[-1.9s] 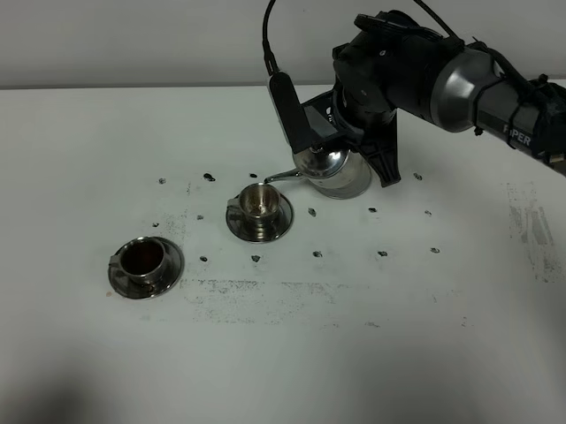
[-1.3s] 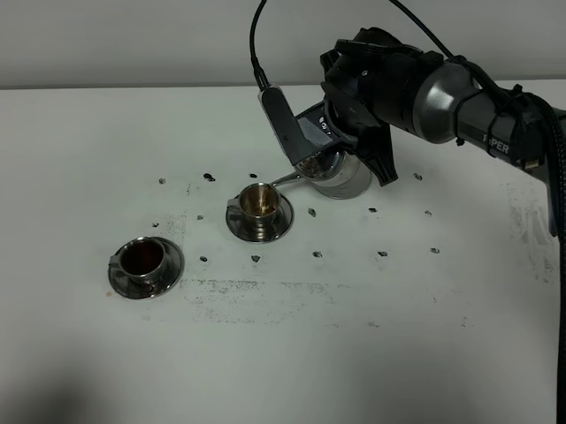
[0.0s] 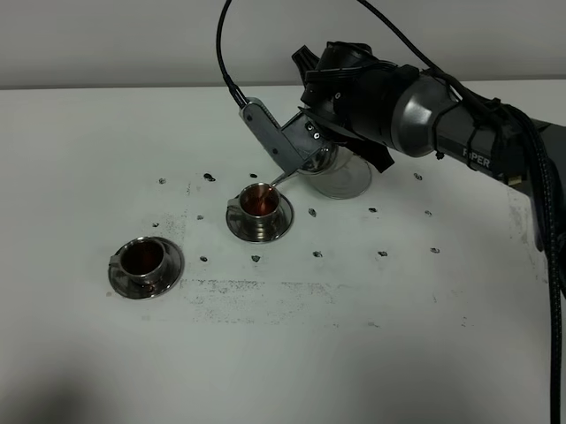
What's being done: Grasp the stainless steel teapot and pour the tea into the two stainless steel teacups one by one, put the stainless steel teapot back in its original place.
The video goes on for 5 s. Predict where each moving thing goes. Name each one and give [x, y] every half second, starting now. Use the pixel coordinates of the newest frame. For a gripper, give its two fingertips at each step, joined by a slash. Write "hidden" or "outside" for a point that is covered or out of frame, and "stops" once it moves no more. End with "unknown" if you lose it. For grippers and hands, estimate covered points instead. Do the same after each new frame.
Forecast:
stainless steel teapot: [317, 146] [316, 144] [315, 142] [315, 141] [313, 141] [315, 148] [311, 147] [310, 155] [323, 230] [328, 221] [335, 175]
black robot gripper: [343, 121]/[341, 112] [341, 118]/[338, 109] [338, 115]/[335, 106] [337, 114]/[334, 105] [338, 117]/[336, 108] [348, 129]/[346, 119] [351, 149]/[352, 138] [346, 181]/[353, 172] [349, 263]/[357, 255] [352, 253]/[360, 246] [357, 206]/[366, 199]

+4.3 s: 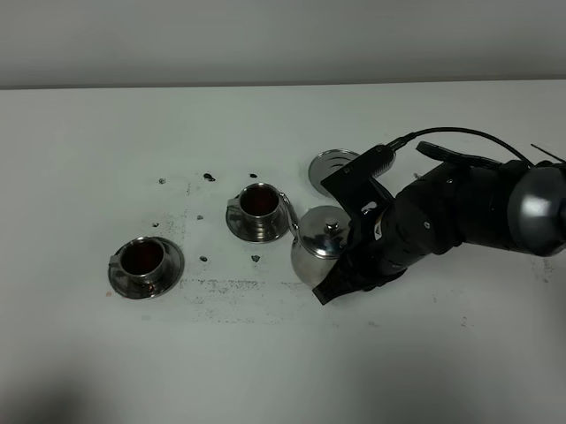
stainless steel teapot: [325, 245] [333, 180] [339, 165] [346, 150] [347, 147] [345, 152] stops
black robot gripper: [350, 277]/[358, 269] [356, 212]/[365, 205] [360, 194]/[369, 187] [365, 175]/[373, 170] [365, 172]/[373, 167] [361, 177]/[371, 171] [353, 181]/[381, 169] [347, 154]/[383, 147] [385, 103]/[425, 108] [468, 128]/[514, 138] outside

